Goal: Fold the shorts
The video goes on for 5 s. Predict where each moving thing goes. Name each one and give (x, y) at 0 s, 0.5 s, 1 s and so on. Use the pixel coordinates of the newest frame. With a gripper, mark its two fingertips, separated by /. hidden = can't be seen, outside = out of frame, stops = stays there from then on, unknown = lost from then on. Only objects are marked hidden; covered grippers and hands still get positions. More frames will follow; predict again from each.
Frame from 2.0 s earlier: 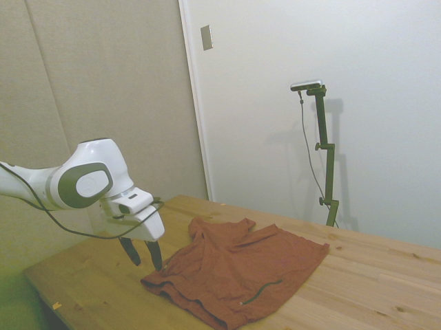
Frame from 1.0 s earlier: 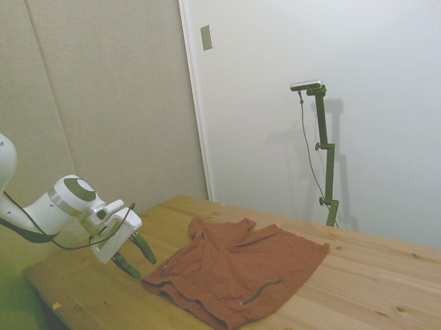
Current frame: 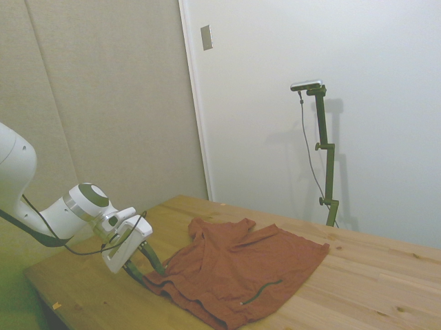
rust-orange shorts: (237, 268) (237, 268) (237, 268) (235, 268) (239, 269) (242, 269) (244, 269) (247, 270) stops
gripper: (161, 272)/(149, 285) (157, 278)/(150, 285) (155, 282)/(153, 284) (147, 272)/(147, 272) (168, 271)/(168, 271) (187, 251)/(187, 251) (185, 246)/(185, 246) (203, 262)/(203, 262) (222, 304)/(222, 304) (227, 311)/(219, 301) (220, 298)/(202, 287)

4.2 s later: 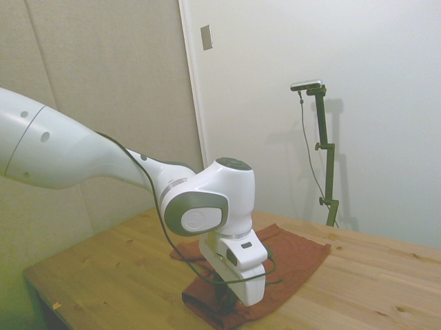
gripper: (226, 309)/(223, 305) (226, 313)/(214, 297) (202, 276)/(181, 271) (186, 248)/(169, 261) (185, 238)/(172, 255) (185, 239)/(171, 255) (184, 242)/(169, 255) (196, 243)/(180, 255) (198, 244)/(184, 255) (196, 249)/(188, 254) (196, 252)/(192, 255)

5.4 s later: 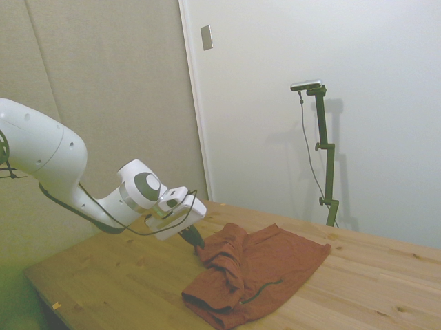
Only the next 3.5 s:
rust-orange shorts: (252, 271) (256, 273) (257, 273) (259, 273) (262, 274) stops
gripper: (201, 249)/(200, 249) (237, 231)/(237, 231) (260, 220)/(260, 220) (284, 215)/(284, 215) (310, 233)/(310, 233) (324, 243)/(317, 239) (280, 234)/(264, 227) (214, 227)/(192, 220)

